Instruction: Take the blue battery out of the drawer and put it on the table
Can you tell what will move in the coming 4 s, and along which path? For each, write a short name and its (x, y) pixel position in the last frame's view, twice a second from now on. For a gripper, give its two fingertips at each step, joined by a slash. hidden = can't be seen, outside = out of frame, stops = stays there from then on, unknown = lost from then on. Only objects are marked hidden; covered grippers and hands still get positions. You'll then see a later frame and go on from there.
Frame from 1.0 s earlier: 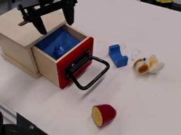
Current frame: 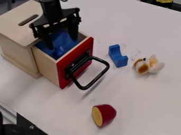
blue battery: (60, 52) (60, 52) (60, 52) (60, 49) (74, 35) (106, 28) (132, 63) (131, 88) (130, 91)
black robot gripper: (51, 49)/(75, 40) (52, 56)/(74, 47) (54, 60)/(72, 52) (55, 57)/(68, 52) (68, 43)/(82, 39) (99, 36)/(114, 34) (124, 69)/(139, 70) (124, 92)/(138, 95) (122, 96)/(137, 99)

